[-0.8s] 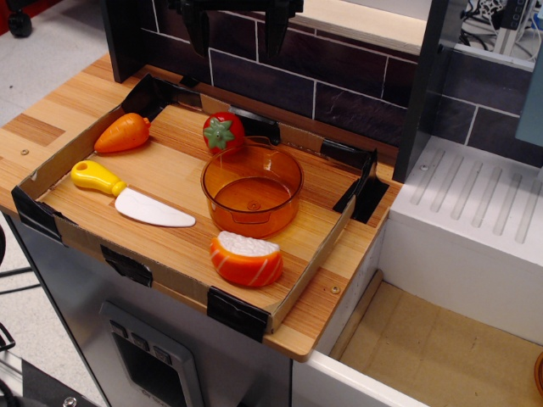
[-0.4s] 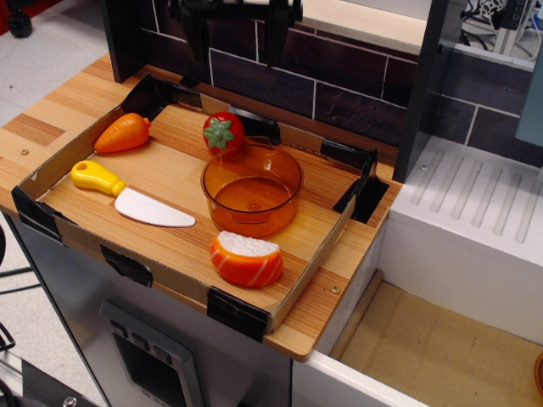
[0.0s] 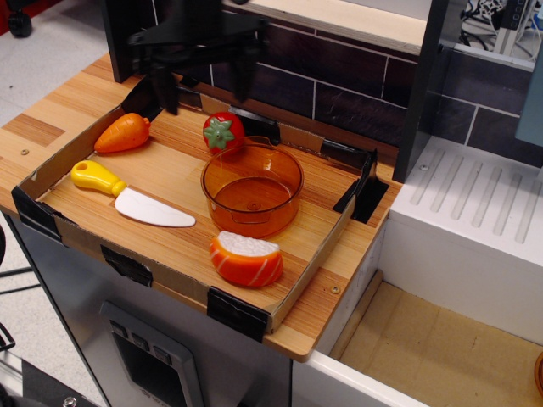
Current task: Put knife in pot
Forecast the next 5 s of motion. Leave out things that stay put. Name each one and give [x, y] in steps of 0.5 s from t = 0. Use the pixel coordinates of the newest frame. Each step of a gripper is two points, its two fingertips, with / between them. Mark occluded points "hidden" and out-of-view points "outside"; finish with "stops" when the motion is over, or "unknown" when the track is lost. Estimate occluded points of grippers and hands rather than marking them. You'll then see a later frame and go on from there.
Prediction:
toy knife with yellow handle and white blade: [132, 198] [132, 198] [132, 198] [132, 198] [129, 203] [128, 198] [134, 146] [208, 144] [275, 169] [291, 187] [281, 193]
black robot gripper: [171, 113]/[242, 100] [129, 143]/[185, 111] [110, 175]/[162, 141] [90, 206]/[139, 171] [92, 209]/[127, 183] [98, 197]/[121, 180] [98, 150]/[124, 133] [168, 147]/[191, 130] [236, 172]/[257, 153] [258, 187]/[285, 160] [252, 190]/[288, 155]

